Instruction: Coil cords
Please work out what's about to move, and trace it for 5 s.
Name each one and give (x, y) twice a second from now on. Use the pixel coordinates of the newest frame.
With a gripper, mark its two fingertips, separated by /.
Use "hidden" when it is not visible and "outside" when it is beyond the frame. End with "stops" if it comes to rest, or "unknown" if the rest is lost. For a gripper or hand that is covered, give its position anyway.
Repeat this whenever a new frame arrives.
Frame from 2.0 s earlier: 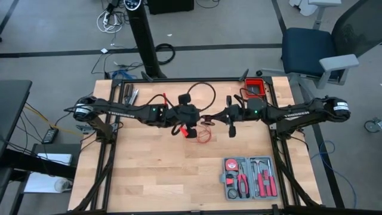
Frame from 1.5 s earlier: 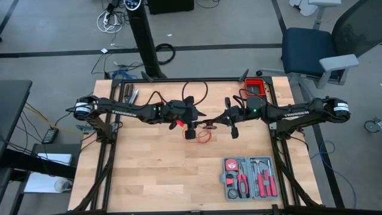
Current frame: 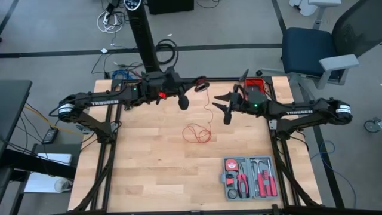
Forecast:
wire spool: (201, 84) (202, 82) (204, 87) (204, 87) (204, 87) (207, 88) (207, 84) (205, 82) (208, 91) (208, 95) (205, 99)
robot's left gripper: (196, 83)/(196, 83) (197, 81)/(197, 81) (198, 85)/(198, 85) (199, 85)/(199, 85) (199, 85)/(199, 85) (202, 86)/(202, 86) (200, 81)/(200, 81) (200, 83)/(200, 83) (204, 93)/(204, 93) (204, 95)/(204, 95) (202, 100)/(202, 100)
robot's right gripper: (213, 103)/(214, 98) (210, 111)/(211, 105) (207, 109)/(208, 103) (206, 110)/(208, 105) (207, 107)/(207, 107) (203, 103)/(203, 103) (197, 104)/(197, 104) stops

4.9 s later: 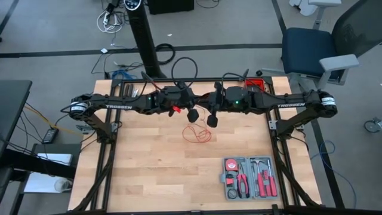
wire spool: (206, 98) (203, 101) (204, 98) (205, 97) (203, 100) (206, 103) (206, 102) (203, 98) (200, 93) (198, 89) (197, 88)
robot's left gripper: (203, 98)/(203, 98) (198, 100)/(198, 100) (198, 97)/(198, 97) (201, 95)/(201, 95) (198, 96)/(198, 96) (202, 101)/(202, 101) (205, 101)/(205, 101) (202, 98)/(202, 98) (195, 92)/(195, 92) (193, 88)/(193, 88) (193, 88)/(193, 88)
robot's right gripper: (197, 102)/(197, 102) (204, 105)/(204, 105) (203, 105)/(203, 105) (201, 106)/(201, 106) (206, 105)/(206, 105) (216, 102)/(216, 102) (214, 109)/(215, 106) (222, 112)/(223, 108) (217, 108)/(219, 104) (217, 107)/(218, 103) (212, 109)/(212, 106)

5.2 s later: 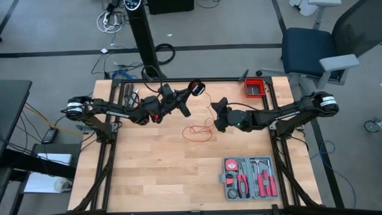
robot's right gripper: (212, 106)/(211, 104) (213, 101)/(214, 98) (211, 103)/(212, 99) (210, 102)/(211, 101) (204, 104)/(204, 104) (197, 107)/(197, 107) (195, 110)/(195, 110) (194, 111)/(194, 111) (191, 109)/(191, 109) (190, 105)/(190, 105) (185, 103)/(185, 103)

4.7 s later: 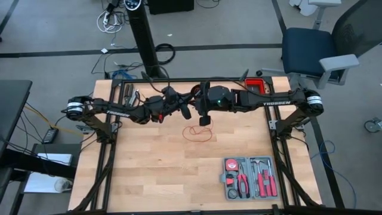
robot's right gripper: (189, 102)/(189, 102) (186, 101)/(186, 101) (186, 95)/(186, 95) (187, 108)/(187, 108) (193, 121)/(193, 116) (206, 124)/(204, 121) (216, 117)/(213, 116) (213, 113)/(210, 112) (213, 114)/(211, 112) (216, 110)/(215, 108) (217, 107)/(219, 104)

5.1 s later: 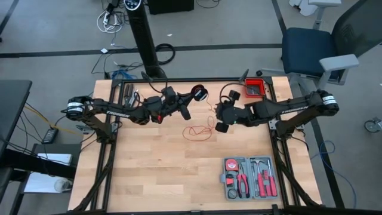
robot's right gripper: (215, 108)/(216, 105) (209, 109)/(210, 106) (208, 108)/(210, 105) (207, 106)/(208, 103) (206, 104)/(207, 101) (204, 102)/(205, 99) (205, 102)/(205, 102) (205, 103)/(206, 102) (197, 105)/(197, 105) (196, 106)/(196, 106) (190, 113)/(190, 113)

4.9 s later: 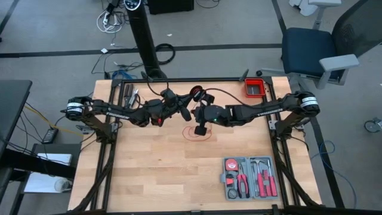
wire spool: (198, 94) (199, 94) (195, 96) (198, 107) (198, 107) (197, 106) (199, 101) (199, 99) (195, 99) (196, 99) (204, 104)
robot's left gripper: (194, 94)/(194, 94) (194, 95)/(194, 95) (191, 96)/(191, 97) (194, 106)/(194, 106) (195, 107)/(195, 107) (194, 105)/(194, 105) (194, 104)/(195, 109) (199, 108)/(200, 114) (204, 110)/(206, 115) (207, 114)/(207, 114) (194, 111)/(194, 111)
robot's right gripper: (192, 112)/(192, 112) (191, 117)/(191, 116) (214, 118)/(215, 115) (208, 113)/(208, 110) (202, 112)/(202, 108) (200, 109)/(200, 109) (204, 104)/(204, 104) (203, 100)/(203, 100) (200, 102)/(200, 102) (199, 103)/(199, 103) (209, 106)/(209, 106)

